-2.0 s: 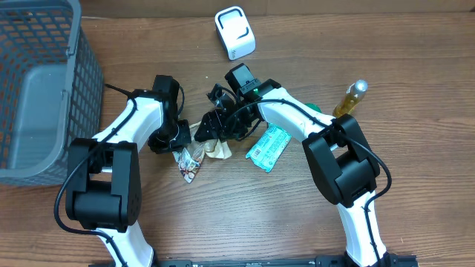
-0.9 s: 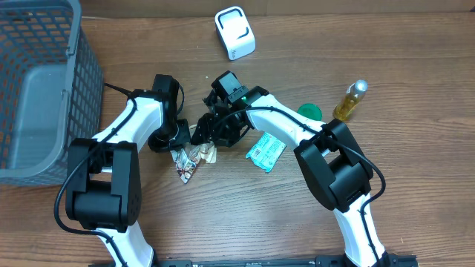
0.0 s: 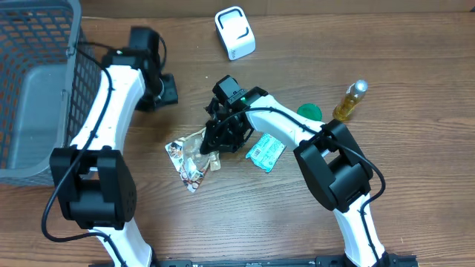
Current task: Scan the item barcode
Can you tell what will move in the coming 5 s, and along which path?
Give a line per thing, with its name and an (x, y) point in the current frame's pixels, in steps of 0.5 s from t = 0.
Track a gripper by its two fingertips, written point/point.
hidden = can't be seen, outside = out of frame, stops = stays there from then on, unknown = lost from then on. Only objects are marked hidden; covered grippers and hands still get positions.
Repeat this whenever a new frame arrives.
beige snack pouch with clear window: (194, 155) (199, 153) (202, 152) (202, 152) (202, 152) (202, 144) (202, 115) (201, 88) (201, 87) (203, 85) (203, 75)
robot's left gripper: (157, 103)/(172, 99) (131, 102)/(166, 91) stops
robot's right gripper: (205, 152)/(211, 152) (213, 148)/(219, 148) (213, 148)/(218, 148) (216, 148)/(217, 148) (216, 148)/(217, 148) (216, 147)/(217, 147) (215, 111)/(215, 111) (217, 88)/(217, 88) (217, 87)/(217, 87) (220, 84)/(220, 84) (221, 82)/(221, 82)

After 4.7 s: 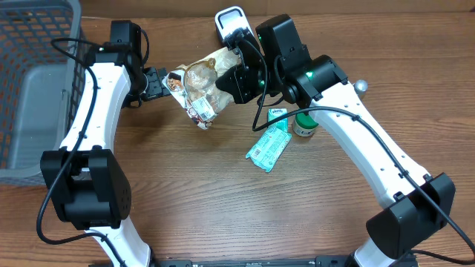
beige snack pouch with clear window: (204, 84) (202, 69) (201, 50) (203, 19) (203, 5) (209, 2) hidden hidden hidden (227, 9) (227, 13)
robot's right gripper: (221, 84)/(221, 84) (221, 76)/(221, 76) (220, 48)/(220, 48) (225, 17)/(225, 17) (228, 3)/(228, 3) (226, 11)/(226, 11) outside (235, 17)/(235, 17) (234, 24)/(234, 24) (238, 16)/(238, 16) (236, 23)/(236, 23)

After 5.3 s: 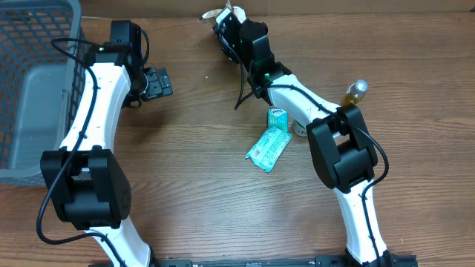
beige snack pouch with clear window: (226, 17) (229, 53) (231, 88) (233, 119) (231, 131) (231, 136) stops
robot's left gripper: (131, 102)/(165, 91) (131, 102)/(165, 91) (131, 102)/(165, 91) (131, 102)/(165, 91) (131, 102)/(165, 91) (131, 102)/(165, 91) (131, 102)/(165, 91) (125, 95)/(160, 85) (120, 99)/(155, 90) (132, 126)/(165, 117) (153, 134)/(185, 127)
robot's right gripper: (233, 26)/(233, 26) (234, 24)/(234, 24) (241, 58)/(241, 58) (240, 110)/(248, 108) (237, 102)/(269, 95) (236, 96)/(268, 90) stops

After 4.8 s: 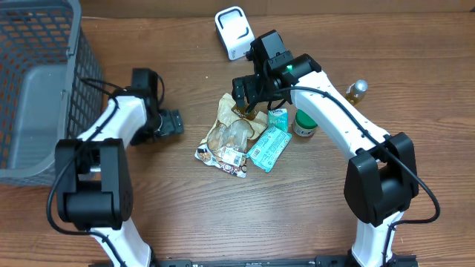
robot's left gripper: (147, 138)/(178, 129) (166, 130)/(198, 127) (162, 140)/(195, 136) (144, 156)/(176, 146) (135, 171)/(166, 157) (133, 180)/(163, 166) (131, 178)/(161, 164) (125, 167)/(158, 156) (122, 162)/(157, 154) stops

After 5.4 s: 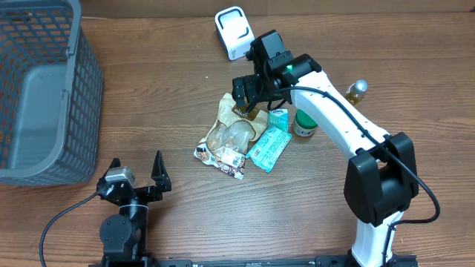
robot's right gripper: (236, 96)/(268, 90) (236, 96)/(268, 90) (236, 96)/(268, 90) (236, 96)/(268, 90) (236, 96)/(268, 90) (236, 96)/(268, 90) (238, 80)/(273, 73) (259, 62)/(301, 50) (298, 78)/(346, 59) (340, 153)/(387, 129) (366, 179)/(415, 161)

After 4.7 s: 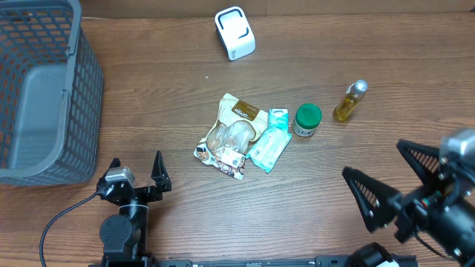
robot's right gripper: (350, 170)/(396, 144) (366, 182)/(415, 169) (343, 181)/(386, 175) (331, 172)/(371, 166) (327, 151)/(366, 143) (349, 154)/(391, 137) (338, 153)/(377, 138) (329, 150)/(366, 144) (325, 154)/(364, 146) (326, 154)/(366, 145) (328, 153)/(368, 145)

